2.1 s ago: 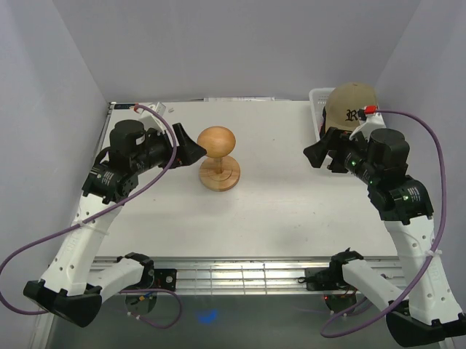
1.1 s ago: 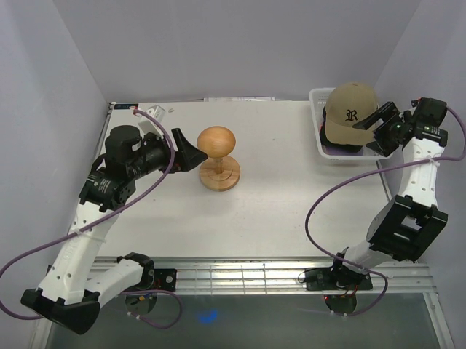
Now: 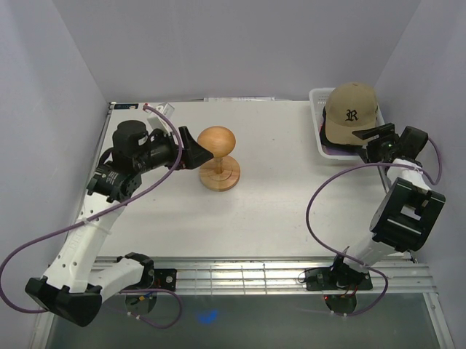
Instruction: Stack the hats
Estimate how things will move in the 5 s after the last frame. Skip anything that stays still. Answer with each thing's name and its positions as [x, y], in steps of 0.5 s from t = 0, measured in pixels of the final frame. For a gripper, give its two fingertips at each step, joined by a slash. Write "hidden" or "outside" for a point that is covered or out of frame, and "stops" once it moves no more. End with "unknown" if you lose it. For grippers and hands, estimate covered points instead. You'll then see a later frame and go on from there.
tan cap with R logo: [350, 114] [350, 112] [348, 109] [345, 104] [345, 91] [347, 71] [331, 52] [256, 92] [237, 129] [235, 154] [230, 161]
robot's left gripper: [194, 154]/[212, 154] [196, 154]/[214, 154] [196, 154]/[215, 153] [196, 153]/[214, 152] [196, 151]/[215, 151] [196, 151]/[214, 151] [196, 140]/[214, 139] [191, 105]/[209, 101] [192, 112]/[211, 106] [194, 145]/[213, 139] [192, 154]/[210, 149]
robot's right gripper: [354, 133]/[357, 149] [356, 129]/[356, 142] [354, 127]/[353, 135] [350, 124]/[350, 124] [353, 112]/[353, 112] [358, 93]/[358, 93] [351, 69]/[351, 69] [280, 108]/[280, 108] [254, 154]/[254, 154] [257, 168]/[257, 168] [253, 176]/[253, 177]

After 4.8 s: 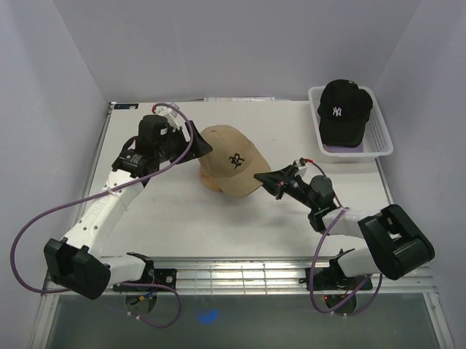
tan cap with R logo: [232, 160] [228, 162] [224, 162] [218, 161] stops
black cap with NY logo: [344, 113] [344, 113] [344, 113] [344, 113] [344, 113] [344, 113] [344, 113] [344, 113] [342, 111] [339, 108] [336, 106]
robot's left gripper: [193, 154]/[211, 148] [192, 155]/[211, 149] [192, 152]/[211, 147] [192, 152]/[211, 147] [187, 130]/[207, 127] [192, 131]/[211, 130] [193, 133]/[212, 132] stops
robot's right gripper: [254, 175]/[254, 175] [254, 176]/[252, 184] [254, 179]/[255, 193] [270, 162]/[274, 176] [344, 113]/[343, 129] [353, 115]/[356, 130] [353, 126]/[359, 139] [351, 128]/[358, 141] [348, 127]/[352, 135] [342, 118]/[344, 125] [328, 113]/[330, 120]

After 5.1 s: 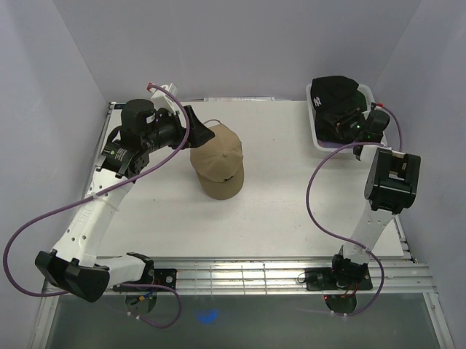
black cap with NY logo: [336, 105] [335, 93] [344, 62] [304, 75] [256, 97] [226, 123] [220, 143] [219, 155] [220, 161] stops
robot's left gripper: [195, 134]/[214, 133] [195, 134]/[213, 133] [194, 135]/[213, 134] [196, 127]/[213, 123] [198, 112]/[214, 107] [199, 112]/[214, 106] [200, 120]/[216, 114] [201, 126]/[218, 120] [201, 132]/[218, 126] [200, 143]/[218, 138] [198, 147]/[216, 143]
robot's right gripper: [325, 116]/[326, 121] [328, 105]/[328, 105] [338, 77]/[338, 77] [327, 60]/[327, 61] [262, 104]/[262, 104] [236, 141]/[236, 142] [232, 159]/[232, 160] [230, 172]/[230, 172] [231, 183]/[231, 183] [232, 188]/[232, 189] [233, 190]/[233, 193]

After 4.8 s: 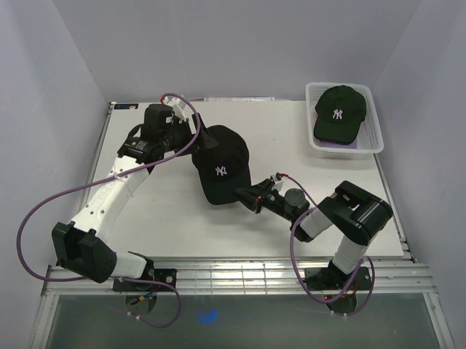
robot's right gripper: [233, 190]/[233, 192] [233, 192]/[233, 197] [232, 194]/[234, 201] [232, 192]/[237, 202] [235, 188]/[242, 197] [257, 179]/[266, 189] [341, 91]/[347, 105] [355, 110]/[361, 123] [354, 124]/[362, 135] [349, 130]/[356, 138] [347, 128]/[350, 131]

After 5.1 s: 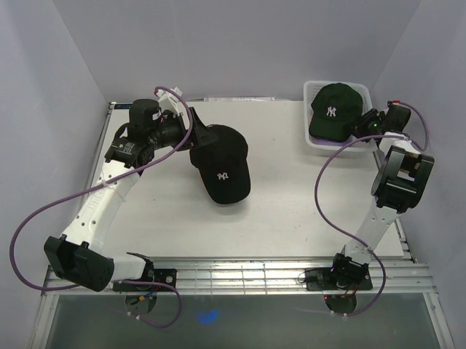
green cap with NY logo: [336, 112] [336, 112] [336, 112] [333, 111] [330, 109] [328, 107] [326, 105] [324, 105] [322, 99] [330, 68] [315, 54]
white plastic basket: [340, 118] [340, 118] [340, 118] [336, 116] [333, 115] [331, 115] stops
robot's left gripper: [201, 141]/[217, 137] [201, 142]/[217, 139] [201, 142]/[217, 139] [201, 142]/[217, 139] [201, 142]/[217, 139] [201, 142]/[217, 139] [201, 142]/[217, 138] [201, 142]/[217, 138] [201, 142]/[217, 138] [199, 142]/[215, 138] [199, 128]/[215, 124]
robot's right gripper: [346, 126]/[348, 129] [348, 115]/[351, 121] [344, 129]/[350, 136] [340, 127]/[346, 133] [337, 127]/[340, 131] [334, 119]/[337, 124] [327, 114]/[329, 118] [314, 117]/[317, 122] [313, 113]/[313, 113] [329, 80]/[329, 80] [325, 63]/[325, 63]

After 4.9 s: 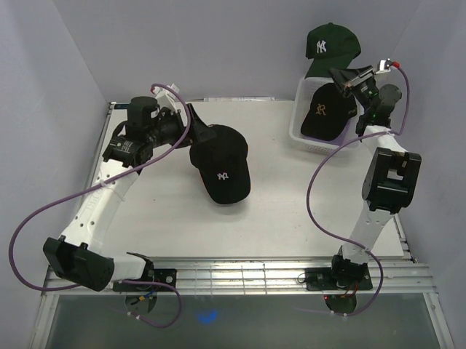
green cap with NY logo: [332, 50] [270, 64] [224, 105] [217, 126] [217, 141] [213, 142] [211, 142] [212, 141] [212, 140] [216, 145] [223, 159]
robot's left gripper: [198, 137]/[215, 133] [198, 105]/[213, 100] [195, 103]/[210, 96] [194, 104]/[209, 97] [195, 107]/[210, 101] [195, 109]/[211, 103] [195, 109]/[211, 103] [195, 110]/[211, 103] [195, 110]/[211, 103] [195, 112]/[211, 105] [196, 113]/[212, 107]
robot's right gripper: [329, 68]/[329, 68] [281, 71]/[281, 71] [231, 118]/[231, 118] [233, 140]/[233, 140] [228, 158]/[228, 158] [225, 154]/[225, 154] [221, 147]/[221, 147] [221, 148]/[221, 148] [222, 148]/[222, 148] [233, 166]/[233, 166] [242, 188]/[242, 188]

